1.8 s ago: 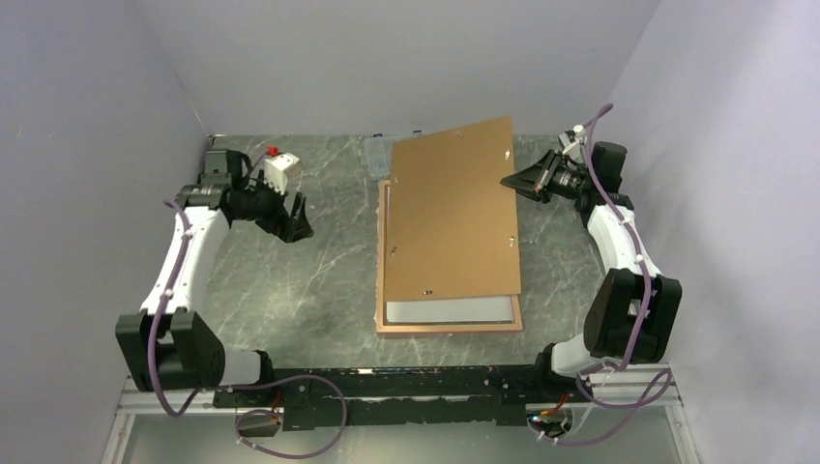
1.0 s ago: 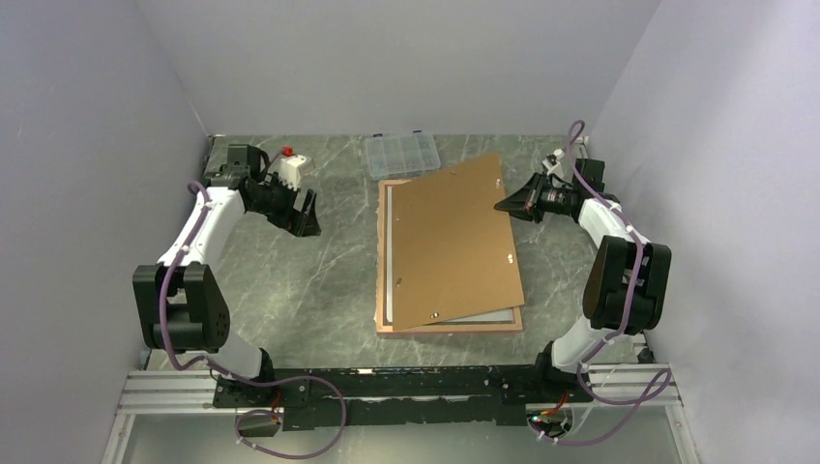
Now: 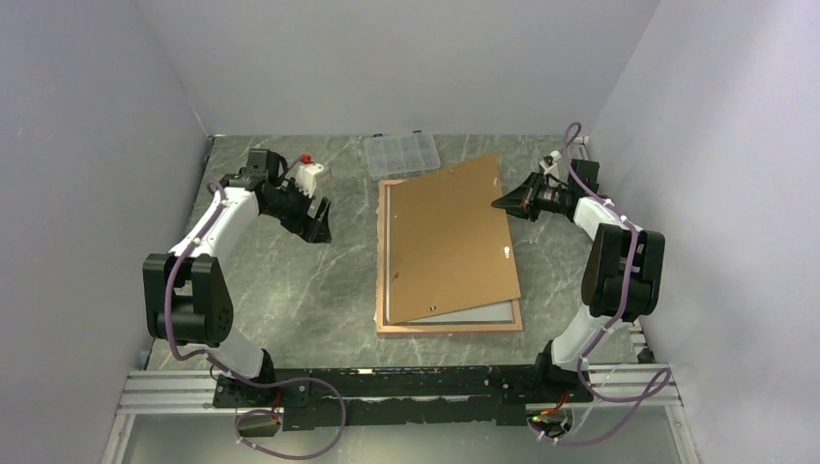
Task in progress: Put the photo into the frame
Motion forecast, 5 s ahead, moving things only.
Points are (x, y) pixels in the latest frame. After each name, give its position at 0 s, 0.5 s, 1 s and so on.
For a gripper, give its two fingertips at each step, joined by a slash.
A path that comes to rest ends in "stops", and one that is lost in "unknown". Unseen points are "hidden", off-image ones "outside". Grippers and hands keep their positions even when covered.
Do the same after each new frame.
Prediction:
robot's left gripper: (310, 225)/(331, 239) (313, 230)/(334, 245) (312, 230)/(333, 245) (311, 231)/(332, 246) (310, 231)/(331, 246) (306, 226)/(328, 241) (329, 233)/(347, 240) (353, 260)/(365, 259) (362, 262)/(370, 261) stops
robot's right gripper: (493, 204)/(493, 204) (485, 203)/(485, 203) (479, 211)/(482, 215) (465, 214)/(484, 226) (465, 217)/(496, 225) (464, 182)/(500, 186) (410, 250)/(441, 252) (384, 277)/(405, 282) (370, 275)/(388, 280) (367, 272)/(384, 278) (364, 273)/(380, 277)

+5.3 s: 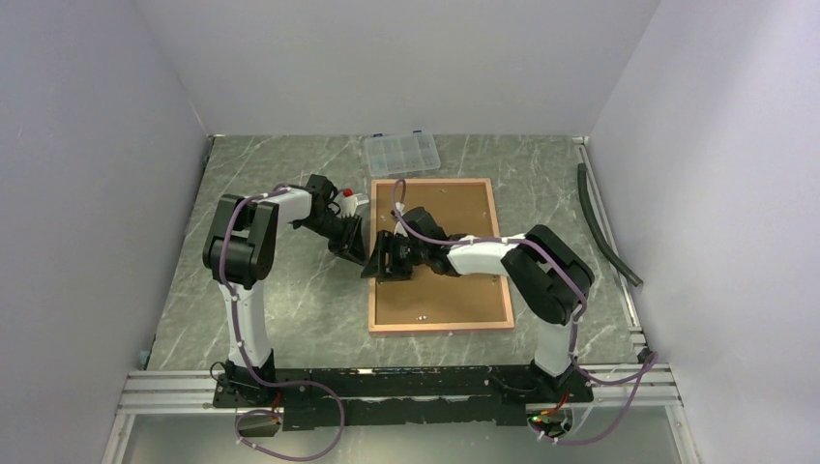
robot's left gripper: (366, 264)/(369, 263) (365, 264)/(368, 263) (365, 264)/(368, 263) (365, 264)/(368, 263) (365, 264)/(368, 263) (363, 244)/(371, 244) (368, 232)/(374, 231) stops
robot's right gripper: (362, 275)/(377, 278) (367, 266)/(384, 268) (367, 284)/(383, 287) (364, 282)/(378, 286) (363, 281)/(376, 285) (377, 228)/(395, 233) (383, 210)/(400, 216) (377, 209)/(392, 214) (370, 210)/(384, 216) stops

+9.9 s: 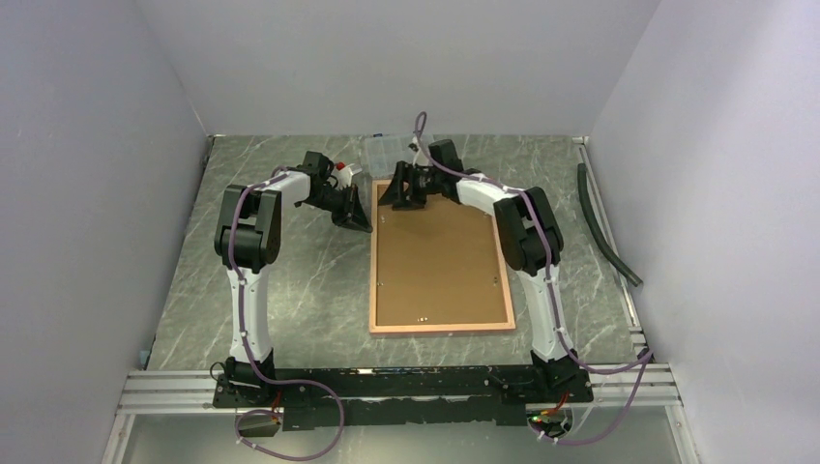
brown backing board: (438, 253) (439, 253) (439, 253) (439, 253) (439, 253) (435, 255) (432, 258) (432, 258) (431, 258) (430, 259) (422, 258)
wooden picture frame: (438, 254) (439, 254) (439, 254) (439, 254) (439, 254) (435, 256) (432, 259) (432, 259) (431, 259) (430, 261) (422, 260)
robot's left gripper: (372, 230)/(372, 229) (372, 227)/(375, 226) (374, 225)/(375, 224) (374, 225)/(374, 224) (374, 225)/(375, 224) (346, 224)/(347, 223) (340, 195)/(349, 193) (354, 175)/(369, 174) (371, 179)/(378, 179) (376, 186)/(377, 186) (351, 203)/(352, 203)
robot's right gripper: (379, 204)/(391, 208) (382, 211)/(395, 215) (374, 213)/(387, 216) (372, 214)/(385, 217) (371, 214)/(384, 217) (357, 223)/(370, 227) (381, 207)/(405, 213) (470, 227)/(498, 244) (459, 281)/(486, 302) (453, 327)/(482, 346) (463, 302)/(490, 323)

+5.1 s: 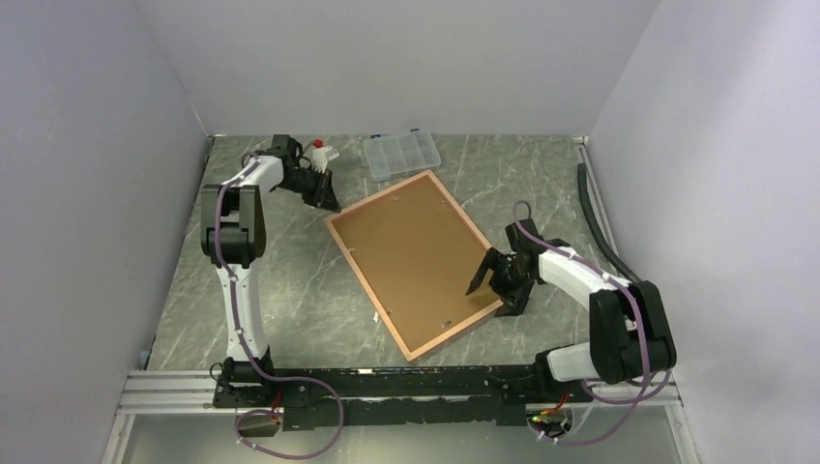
brown backing board: (419, 258) (422, 254) (399, 263) (388, 267) (389, 267) (402, 268) (417, 270) stops
wooden picture frame: (419, 259) (422, 255) (399, 264) (388, 268) (389, 268) (402, 269) (417, 271) stops
robot's left gripper: (341, 211)/(342, 212) (327, 257)/(327, 257) (332, 284)/(333, 285) (294, 241)/(299, 243) (293, 257)/(300, 255) (312, 254)/(313, 254) (327, 259)/(328, 259) stops
robot's right gripper: (468, 292)/(495, 312) (484, 248)/(510, 265) (456, 215)/(480, 230) (448, 203)/(475, 218) (359, 226)/(385, 235) (337, 253)/(359, 262) (334, 257)/(354, 266) (327, 261)/(347, 270) (323, 260)/(342, 269) stops

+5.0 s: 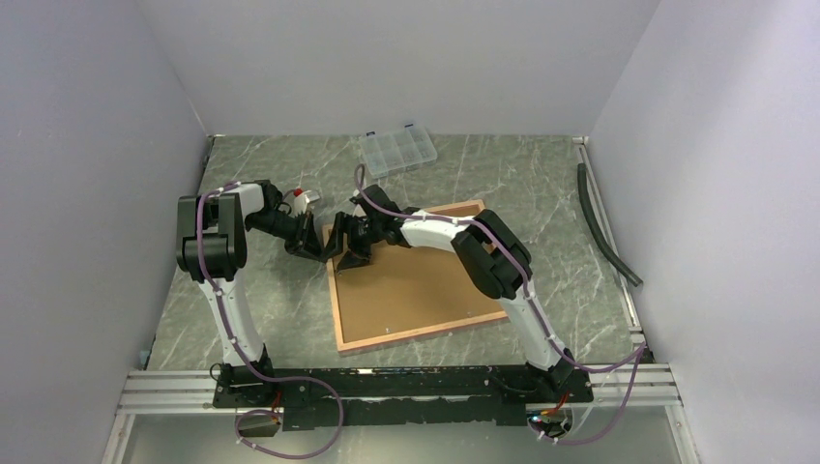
brown backing board: (418, 270) (418, 270) (418, 270) (418, 270) (421, 270) (430, 270) (433, 269) (422, 270) (407, 271) (397, 272) (397, 272)
wooden picture frame: (418, 272) (418, 272) (418, 272) (418, 272) (421, 272) (430, 272) (433, 270) (422, 271) (407, 272) (397, 273) (397, 273)
robot's left gripper: (327, 259)/(327, 259) (327, 259)/(328, 259) (327, 259)/(327, 259) (318, 256)/(318, 256) (329, 287)/(329, 287) (340, 298)/(340, 299) (341, 293)/(341, 293) (337, 296)/(337, 297) (335, 318)/(335, 318) (335, 244)/(340, 249) (304, 230)/(312, 231)
robot's right gripper: (320, 261)/(336, 268) (319, 264)/(334, 270) (317, 261)/(335, 268) (374, 210)/(398, 222) (470, 206)/(497, 224) (457, 202)/(482, 219) (483, 185)/(507, 205) (470, 201)/(494, 220) (412, 174)/(437, 187) (432, 177)/(459, 193) (455, 278)/(481, 298)

